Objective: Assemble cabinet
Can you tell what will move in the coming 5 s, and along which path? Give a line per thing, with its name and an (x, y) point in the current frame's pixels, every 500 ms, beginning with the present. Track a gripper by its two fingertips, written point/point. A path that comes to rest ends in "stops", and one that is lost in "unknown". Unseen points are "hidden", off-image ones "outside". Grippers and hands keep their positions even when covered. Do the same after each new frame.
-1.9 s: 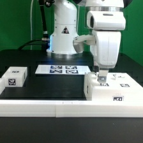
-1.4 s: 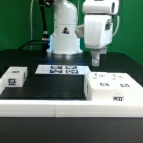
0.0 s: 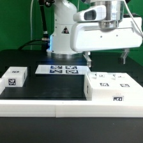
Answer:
gripper: (93, 67)/(119, 64) (94, 67)/(122, 66) (97, 70)/(124, 70) (97, 71)/(124, 70) (92, 79)/(118, 80) (91, 81)/(118, 82) (88, 85)/(114, 85) (88, 86)/(115, 86) (93, 86)/(110, 86) (99, 86)/(105, 86) (99, 86)/(105, 86)

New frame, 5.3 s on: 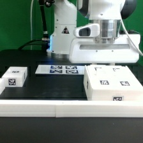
white cabinet body with doors: (112, 84) (113, 80) (113, 78) (113, 75) (113, 75) (114, 75) (115, 76) (116, 78) stops
gripper: (99, 78)/(105, 78) (102, 61)/(108, 61) (102, 58)/(108, 58) (103, 50)/(109, 50) (104, 49)/(110, 49) (108, 45)/(113, 45) (109, 46)/(112, 46) (99, 46)/(122, 46) (93, 47)/(123, 47) (79, 53)/(107, 53) (72, 54)/(99, 54)

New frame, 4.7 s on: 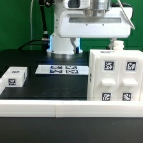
white cabinet top block: (15, 76) (15, 76) (15, 76) (15, 76) (15, 76) (15, 76) (16, 76) (17, 76) (20, 72) (45, 46) (64, 34)
gripper: (79, 53)/(106, 53) (56, 56)/(83, 55) (28, 60)/(55, 59) (12, 63)/(38, 62) (5, 66)/(31, 66) (5, 71)/(30, 71) (5, 75)/(30, 75) (8, 75)/(26, 75) (10, 72)/(28, 72) (32, 44)/(51, 43) (65, 32)/(86, 33)

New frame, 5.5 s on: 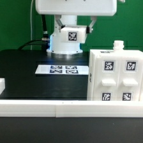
white cabinet top block: (74, 34) (99, 28) (119, 28) (120, 33) (120, 35) (120, 35) (119, 36) (121, 39) (121, 40) (121, 40) (119, 40)
gripper: (65, 33)/(86, 33) (96, 25)/(120, 26) (105, 27)/(130, 28) (105, 32)/(130, 33) (106, 34)/(132, 35) (103, 34)/(128, 34) (105, 34)/(130, 35) (105, 39)/(130, 39) (106, 40)/(131, 40) stops

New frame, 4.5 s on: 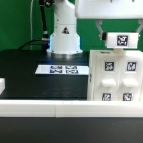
white cabinet top block: (121, 40) (119, 40) (118, 40) (119, 40) (120, 41) (121, 41) (118, 41) stops
gripper: (106, 40)/(131, 40) (107, 40)/(132, 40) (109, 40)/(133, 41) (114, 40)/(134, 41) (119, 41)/(130, 41) (126, 41)/(127, 42) (129, 41)/(128, 42) (129, 33)/(131, 31) (127, 32)/(134, 31) (122, 29)/outside (117, 30)/outside

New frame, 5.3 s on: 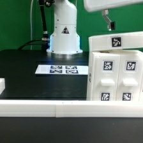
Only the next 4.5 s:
white cabinet top block: (118, 41) (118, 41) (118, 41) (118, 41) (118, 41) (117, 41) (117, 41) (118, 41) (120, 42) (122, 42)
gripper: (115, 30)/outside (115, 30)/outside (118, 31)/(142, 27) (120, 32)/(134, 29) (119, 36)/(125, 34) (116, 39)/(124, 36) (116, 39)/(122, 37) (112, 39)/(125, 37) (108, 39)/(130, 38) (106, 39)/(132, 38)

